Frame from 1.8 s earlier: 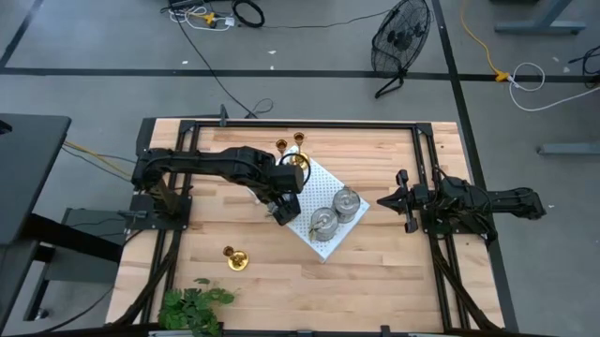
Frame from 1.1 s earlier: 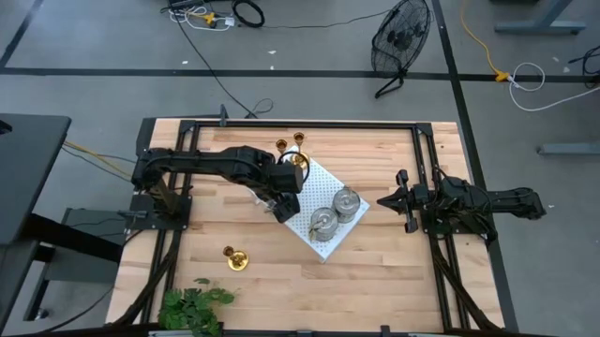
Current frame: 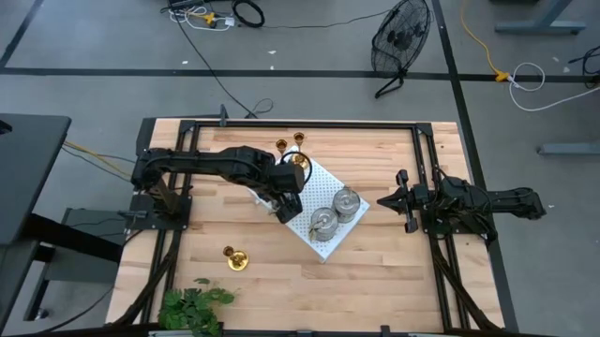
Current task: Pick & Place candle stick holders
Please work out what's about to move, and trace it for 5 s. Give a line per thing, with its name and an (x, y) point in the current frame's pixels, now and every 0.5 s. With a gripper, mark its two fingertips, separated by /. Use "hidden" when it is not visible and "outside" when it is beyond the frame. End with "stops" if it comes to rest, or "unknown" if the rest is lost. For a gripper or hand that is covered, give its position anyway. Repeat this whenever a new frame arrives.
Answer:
robot's left gripper: (279, 188)/(293, 208) (278, 190)/(292, 210) (277, 181)/(290, 203) (275, 190)/(285, 211) (262, 184)/(267, 199) (264, 182)/(264, 192) (269, 185)/(269, 192) (266, 186)/(266, 188) (266, 185)/(266, 186) (265, 187)/(265, 187) (259, 190)/(259, 190)

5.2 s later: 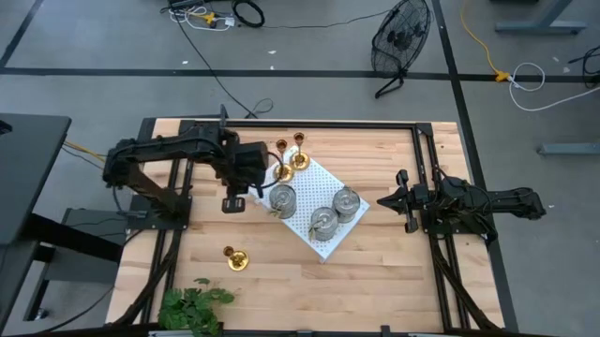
glass jar with twine bow: (282, 201) (282, 201) (282, 201) (292, 201) (302, 200) (307, 200) (311, 198) (311, 198) (314, 198) (319, 197) (320, 197)
robot's left gripper: (249, 193)/(249, 193) (256, 198)/(256, 198) (264, 202)/(264, 202) (278, 199)/(278, 199) (285, 200)/(285, 200) (293, 198)/(293, 198) (297, 195)/(297, 195) (296, 188)/(296, 188) (298, 189)/(298, 190) (304, 191)/(304, 191) (298, 192)/(298, 192)

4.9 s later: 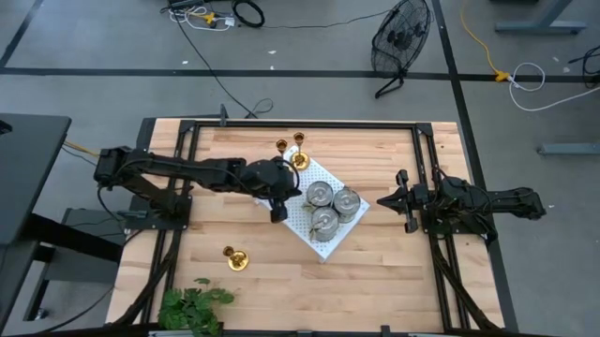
robot's left gripper: (301, 192)/(301, 192) (288, 197)/(288, 197) (276, 211)/(276, 211) (261, 219)/(261, 219) (245, 224)/(245, 224) (238, 228)/(238, 228) (231, 230)/(231, 230) (231, 231)/(231, 231) (231, 236)/(230, 236) stops

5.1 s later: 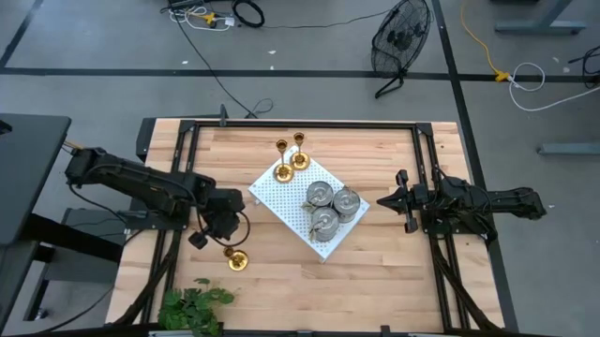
robot's left gripper: (230, 240)/(230, 241) (235, 242)/(235, 242) (235, 242)/(235, 242) (228, 242)/(227, 242) (225, 235)/(225, 236) (228, 233)/(227, 234) (230, 233)/(220, 243) (233, 239)/(216, 256) (238, 244)/(218, 263) (242, 243)/(224, 262) (240, 245)/(224, 262)

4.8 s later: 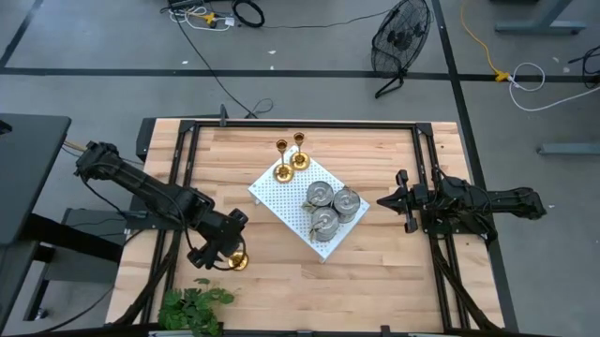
gold candlestick holder: (235, 258) (235, 258) (235, 258) (235, 258) (235, 258) (235, 258) (235, 257) (237, 253) (241, 248) (244, 243) (248, 235)
robot's left gripper: (241, 244)/(224, 262) (240, 246)/(225, 260) (238, 247)/(227, 259) (236, 250)/(226, 259) (236, 250)/(227, 259) (235, 250)/(227, 259) (234, 249)/(225, 258) (234, 247)/(225, 256) (240, 239)/(231, 249) (241, 230)/(233, 241) (244, 220)/(237, 232)

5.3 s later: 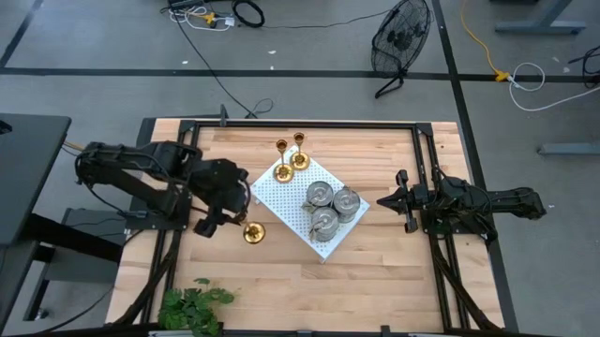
gold candlestick holder: (251, 229) (262, 217) (269, 203) (267, 189) (267, 186) (267, 184) stops
robot's left gripper: (247, 213)/(241, 225) (260, 201)/(255, 213) (268, 186)/(265, 197) (267, 167)/(267, 178) (266, 167)/(265, 177) (265, 164)/(265, 175) (260, 160)/(261, 170) (260, 160)/(261, 170) stops

